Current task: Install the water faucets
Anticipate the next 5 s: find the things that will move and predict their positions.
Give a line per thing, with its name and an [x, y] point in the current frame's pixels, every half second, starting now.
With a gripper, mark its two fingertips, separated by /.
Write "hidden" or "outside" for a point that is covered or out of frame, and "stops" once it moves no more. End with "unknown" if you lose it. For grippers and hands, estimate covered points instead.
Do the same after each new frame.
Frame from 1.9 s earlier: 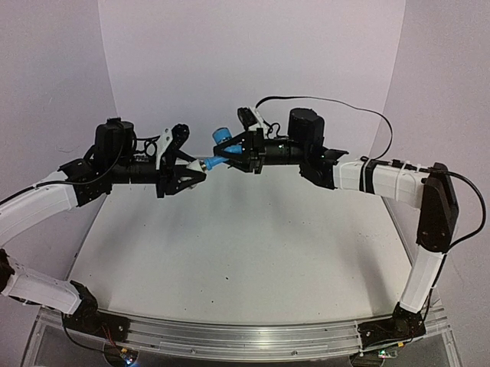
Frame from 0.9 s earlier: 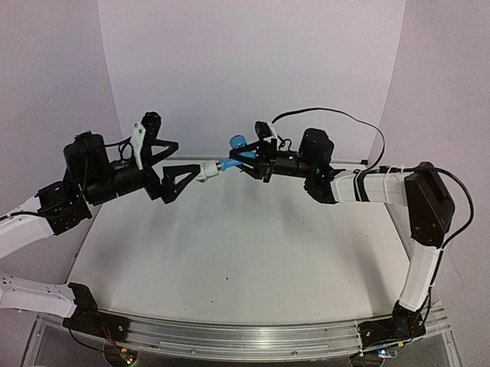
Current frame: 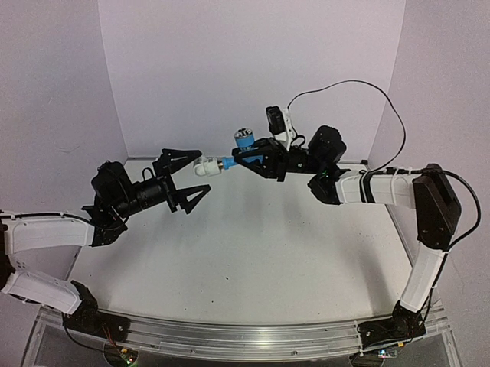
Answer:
blue plastic faucet: [244, 151] [240, 149] [240, 152] [239, 163] [249, 161] [252, 159] [248, 157] [252, 146] [246, 141] [241, 173] [234, 195]
white elbow pipe fitting: [207, 167] [203, 164] [206, 162] [208, 169] [219, 182] [221, 184] [217, 183] [220, 164] [215, 156] [207, 183] [198, 200]
robot's left gripper: [209, 186]/[199, 153] [209, 167]/[206, 158] [212, 143]/[215, 144] [215, 166]/[220, 178] [170, 156]/[184, 159] [209, 197]/[209, 171] [227, 190]/[225, 174] [231, 171]/[232, 171] [225, 156]/[228, 160] [215, 210]/[213, 207] [209, 209]/[205, 206]
robot's right gripper: [236, 158]/[234, 153] [229, 160]/[226, 156] [233, 143]/[230, 146] [233, 168]/[231, 175] [246, 151]/[244, 153] [246, 163]/[243, 160] [242, 161]/[240, 158] [244, 146]/[248, 149] [269, 147]/[290, 156] [276, 201]/[282, 160] [235, 213]/[233, 179]

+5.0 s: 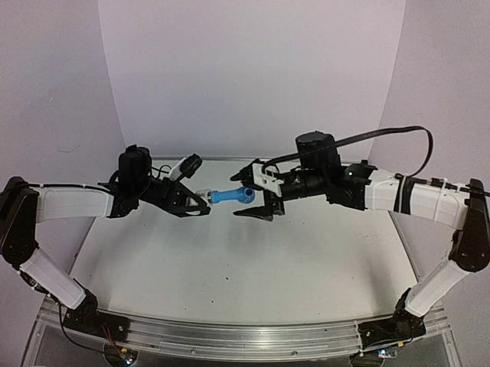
blue plastic faucet: [234, 196] [237, 183] [236, 147] [237, 187] [233, 205] [230, 187] [237, 153] [229, 171] [230, 194] [235, 174] [226, 171]
white elbow pipe fitting: [198, 201] [200, 183] [201, 151] [202, 193] [197, 206] [197, 199] [202, 167] [196, 186] [193, 204] [198, 180] [193, 183]
robot's left gripper: [209, 209]/[205, 206] [211, 185]/[210, 190] [209, 151]/[213, 159] [211, 200]/[211, 199] [207, 215]/[203, 212] [208, 208]/[206, 209] [210, 160]/[215, 170] [201, 183]/[204, 185] [206, 214]/[203, 215] [203, 179]/[208, 187] [197, 171]/[205, 179]
robot's right gripper: [235, 213]/[233, 179] [228, 180]/[232, 179] [243, 152]/[257, 171] [256, 184]/[266, 144] [239, 229]/[231, 191] [223, 202]/[223, 192] [233, 155]/[241, 168] [252, 167]/[270, 137] [237, 204]/[234, 180] [231, 174]/[234, 174] [232, 161]/[247, 179]

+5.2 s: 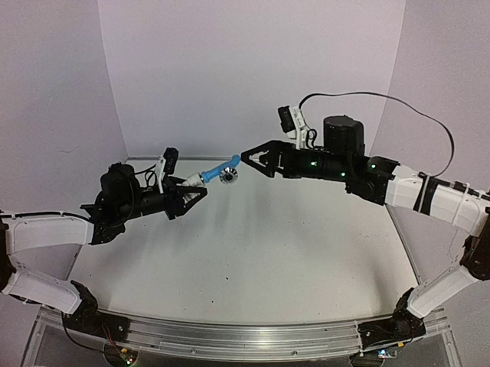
blue plastic faucet: [223, 171] [230, 193] [234, 189] [233, 177] [222, 190] [228, 208] [226, 206] [224, 205] [234, 223] [237, 226] [236, 216]
white elbow pipe fitting: [191, 186] [199, 209] [203, 203] [202, 190] [192, 210] [195, 223] [194, 220] [193, 216] [198, 232] [204, 231] [202, 220]
robot's left gripper: [200, 186]/[205, 191] [211, 226]/[210, 225] [210, 202]/[213, 210] [204, 174]/[211, 185] [208, 230]/[207, 230] [212, 226]/[210, 227] [213, 173]/[220, 183] [206, 223]/[207, 227] [211, 243]/[210, 244] [218, 245]/[216, 245] [209, 229]/[211, 233]
robot's right gripper: [242, 158]/[259, 160] [229, 221]/[231, 188] [220, 188]/[226, 187] [226, 164]/[238, 177] [234, 203]/[241, 171] [222, 203]/[223, 198] [234, 167]/[239, 172] [239, 183]/[254, 158] [229, 238]/[226, 201] [238, 262]/[231, 219] [220, 221]/[225, 207]

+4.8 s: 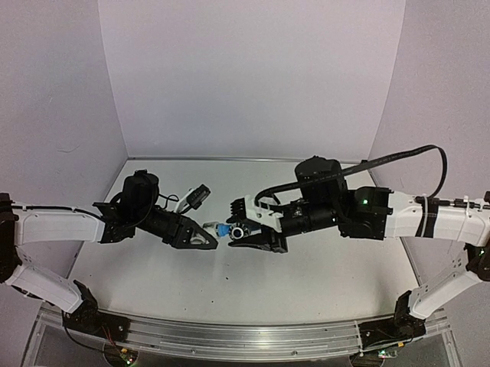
blue plastic faucet: [238, 230] [234, 199] [218, 192] [233, 214] [242, 222] [238, 208] [228, 196] [237, 218] [241, 232] [242, 228] [234, 203]
white elbow pipe fitting: [205, 232] [198, 206] [186, 210] [200, 224] [207, 227] [202, 209] [194, 204] [202, 221] [205, 231] [207, 227] [199, 209]
robot's left gripper: [217, 244]/[216, 244] [206, 203]/[211, 214] [195, 213]/[199, 219] [217, 236]/[217, 233] [219, 242]/[218, 239] [210, 208]/[214, 216] [200, 198]/[206, 206] [216, 234]/[217, 234] [216, 245]/[216, 244] [218, 235]/[218, 237] [207, 202]/[211, 212]
robot's right gripper: [230, 242]/[229, 223] [223, 181]/[229, 186] [240, 171]/[254, 184] [250, 209]/[261, 183] [237, 231]/[237, 211] [226, 190]/[228, 190] [228, 191]/[239, 195] [232, 243]/[234, 203] [240, 257]/[240, 216] [238, 257]/[242, 223] [224, 198]/[226, 210]

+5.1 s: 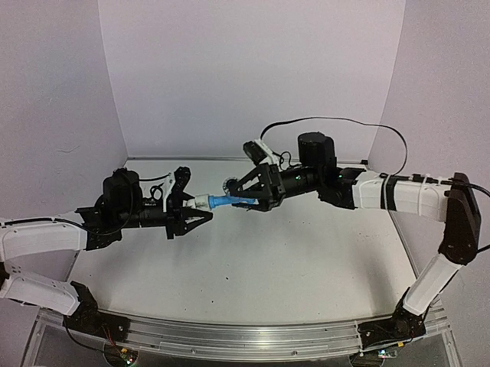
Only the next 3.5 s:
blue plastic faucet: [232, 196] [236, 217] [234, 215] [227, 210] [258, 205] [332, 192] [346, 194] [349, 199]
white elbow pipe fitting: [197, 204] [200, 230] [199, 228] [192, 224] [227, 216] [313, 194] [327, 189] [332, 187]
robot's left gripper: [207, 206]/[211, 215] [211, 238]/[212, 241] [211, 235]/[212, 239] [199, 223]/[201, 230] [194, 213]/[206, 228] [185, 208]/[202, 217] [187, 209]/[204, 215] [166, 183]/[187, 185]
robot's right gripper: [231, 191]/[233, 201] [248, 197]/[252, 177] [226, 210]/[230, 207] [216, 200]/[218, 200] [254, 193]/[260, 196] [332, 179]/[337, 185] [345, 183]/[353, 192] [366, 168]/[387, 180]

